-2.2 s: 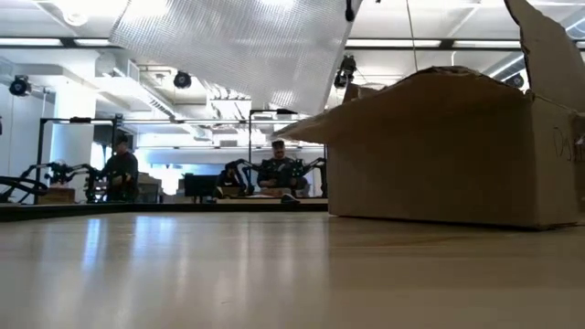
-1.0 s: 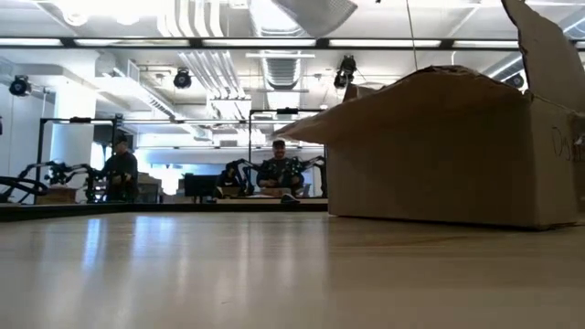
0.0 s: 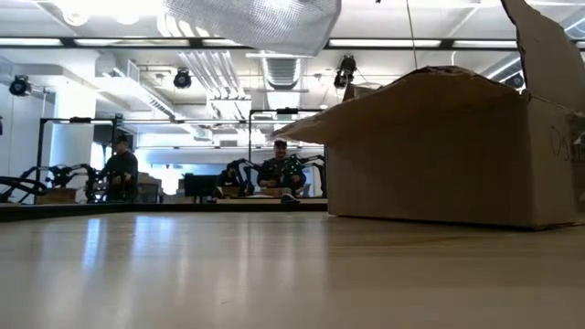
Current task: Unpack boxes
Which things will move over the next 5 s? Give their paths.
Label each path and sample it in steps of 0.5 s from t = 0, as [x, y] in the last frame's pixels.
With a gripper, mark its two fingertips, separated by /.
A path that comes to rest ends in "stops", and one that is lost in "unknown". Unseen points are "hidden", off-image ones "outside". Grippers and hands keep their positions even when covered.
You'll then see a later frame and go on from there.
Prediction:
translucent mesh zipper pouch: [254, 9] [243, 22] [254, 19] [247, 21] [238, 23] [239, 32] [239, 32] [243, 32] [247, 35] [260, 46] [268, 67]
green-labelled bottle with white cap: hidden [230, 46] [171, 198] [171, 198] [182, 198] [175, 198] [179, 198] stops
robot's right gripper: outside outside outside outside outside outside outside/[284, 2] outside outside [296, 9]/[296, 9] [298, 29]/[298, 29]

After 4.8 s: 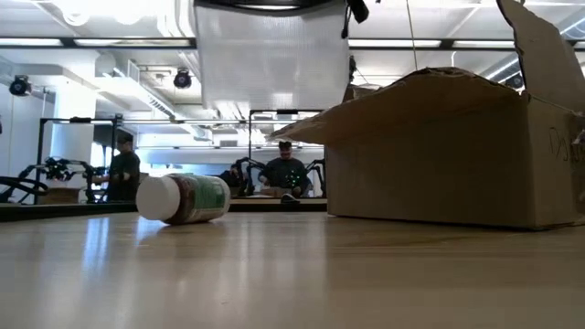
translucent mesh zipper pouch: [271, 55] [265, 80] [267, 80] [270, 82] [270, 84] [267, 83] [264, 82] [260, 81] [255, 74] [253, 60] [267, 42]
green-labelled bottle with white cap: [184, 198] [178, 198] [180, 198] [177, 198] [190, 198] [207, 160] [226, 96] [246, 33] [252, 4] hidden hidden
robot's left gripper: outside [186, 42]/[201, 16] [176, 113]/[197, 93] [183, 169]/[212, 154] [170, 229]/[208, 220] [199, 188]/[226, 169] [228, 31]/outside [261, 17]/outside [266, 24]/[277, 7] outside [256, 12]/outside
robot's right gripper: [301, 18]/[301, 18] [293, 39]/[293, 39] [295, 40]/[295, 40] [295, 42]/[295, 42] [296, 44]/[296, 44] [296, 44]/[296, 44] [295, 43]/[295, 43] [288, 31]/[288, 31] [283, 20]/[283, 20] [284, 12]/[284, 12] outside

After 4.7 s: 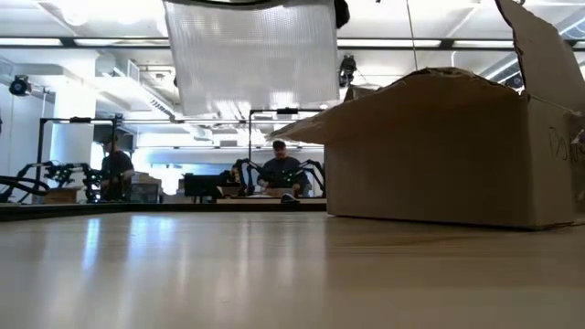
translucent mesh zipper pouch: [252, 53] [277, 34] [301, 15] [286, 7] [292, 9] [294, 10] [294, 12] [294, 13] [296, 16] [292, 21] [296, 24]
green-labelled bottle with white cap: hidden hidden [236, 6] [238, 3] hidden hidden hidden hidden hidden [275, 3] [277, 9]
robot's left gripper: [266, 1]/outside [247, 21]/[256, 8] [243, 27]/[258, 13] [244, 13]/outside outside outside [230, 7]/outside [244, 4]/outside [250, 7]/outside [258, 0]/outside outside
robot's right gripper: [281, 1]/[281, 1] outside outside outside outside outside outside outside outside outside outside

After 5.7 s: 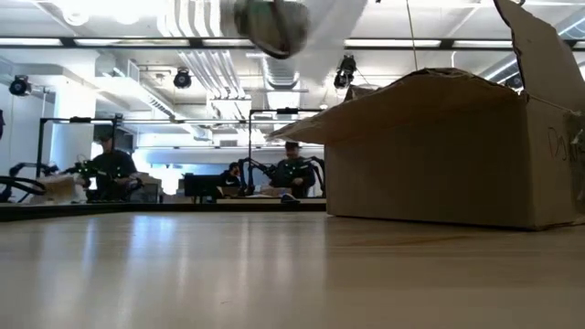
translucent mesh zipper pouch: [315, 20] [271, 15] [250, 36] [216, 58] [180, 58] [158, 56] [157, 58] [155, 59] [173, 62] [167, 57] [176, 55]
green-labelled bottle with white cap: [272, 25] [255, 169] [252, 197] stops
robot's left gripper: outside outside [235, 11]/outside [207, 23]/outside outside outside outside outside outside outside outside
robot's right gripper: outside outside outside [257, 14]/[257, 14] [245, 65]/[245, 65] [250, 78]/[250, 78] [221, 18]/[222, 24] outside/[200, 1] outside outside outside

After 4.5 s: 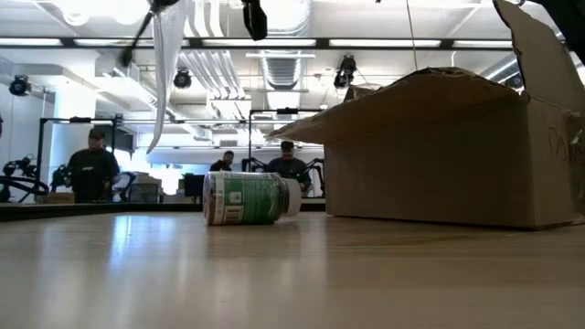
translucent mesh zipper pouch: [167, 57] [176, 55] [170, 57] [117, 173] [93, 219] [91, 219] [91, 219] [91, 219] [91, 219] [90, 219] [85, 219]
robot's left gripper: outside outside outside outside outside [162, 75]/[182, 47] [159, 148]/[197, 134] [154, 191]/[194, 190] [136, 197]/[175, 203] [143, 203]/[181, 206] [119, 203]/[156, 212]
robot's right gripper: outside outside [254, 33]/[254, 33] outside outside [340, 12]/[340, 12] [340, 12]/[340, 12] [341, 2]/[341, 2] outside stops

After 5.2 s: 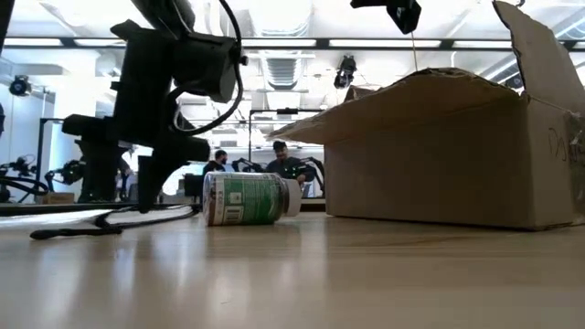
translucent mesh zipper pouch: [82, 218] [73, 218] [73, 218] [70, 216] [71, 208] [78, 189] [84, 173] [82, 168] [81, 164] stops
green-labelled bottle with white cap: [251, 198] [251, 198] [251, 198] [251, 198] [251, 198] [251, 198] [252, 198] [253, 195] [255, 192] [258, 190] [261, 188]
open cardboard box: [452, 146] [452, 146] [452, 146] [452, 146] [452, 146] [452, 146] [453, 147] [456, 149] [459, 151] [463, 152] [465, 153]
robot's left gripper: [107, 201]/[144, 213] [74, 186]/[107, 206] [86, 197]/[122, 214] [59, 206]/[91, 224] [90, 215]/[90, 215] [122, 159]/[122, 159] [108, 136]/[108, 136] [100, 124]/[100, 124] stops
robot's right gripper: [351, 2]/[351, 2] [351, 2]/[351, 2] [351, 2]/[351, 2] [352, 1]/[352, 1] [350, 1]/[350, 1] [308, 12]/[308, 12] [243, 75]/[245, 89] [263, 188]/[263, 187] [277, 211]/[274, 210] [317, 228]/[306, 227] [296, 202]/[291, 207]

